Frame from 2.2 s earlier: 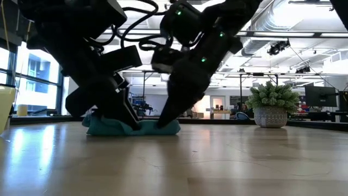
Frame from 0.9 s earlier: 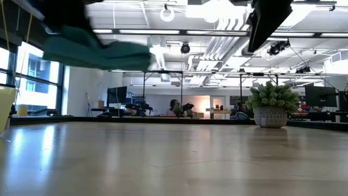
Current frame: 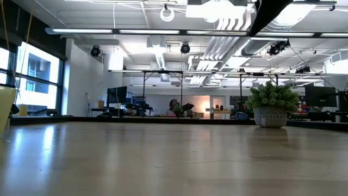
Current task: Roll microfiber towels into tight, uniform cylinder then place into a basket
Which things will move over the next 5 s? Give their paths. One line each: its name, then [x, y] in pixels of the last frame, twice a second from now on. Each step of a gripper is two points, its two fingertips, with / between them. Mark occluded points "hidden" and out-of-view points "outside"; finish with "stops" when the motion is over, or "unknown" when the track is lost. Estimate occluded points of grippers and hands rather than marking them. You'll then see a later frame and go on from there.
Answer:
robot's left gripper: outside outside outside outside outside outside outside outside outside outside [160, 1]/outside
robot's right gripper: [252, 33]/[251, 35] [252, 32]/[250, 35] [254, 32]/[252, 35] [254, 32]/[252, 35] [259, 26]/[256, 31] outside [291, 14]/[287, 20] [302, 38]/[293, 48] [306, 34]/[293, 44] stops

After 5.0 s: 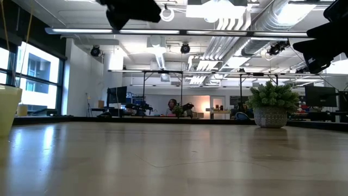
robot's left gripper: [160, 1]/outside [128, 38]/[129, 37] [105, 53]/[106, 52] [95, 57]/[95, 56] [90, 39]/[91, 37] stops
robot's right gripper: [307, 34]/[295, 45] [308, 41]/[295, 51] [309, 45]/[296, 55] [309, 45]/[296, 55] [309, 46]/[296, 55] [307, 40]/[295, 50] [272, 52]/[270, 59] [264, 64]/[268, 69] [273, 72]/[280, 75] [280, 74]/[287, 77] [280, 74]/[287, 77]

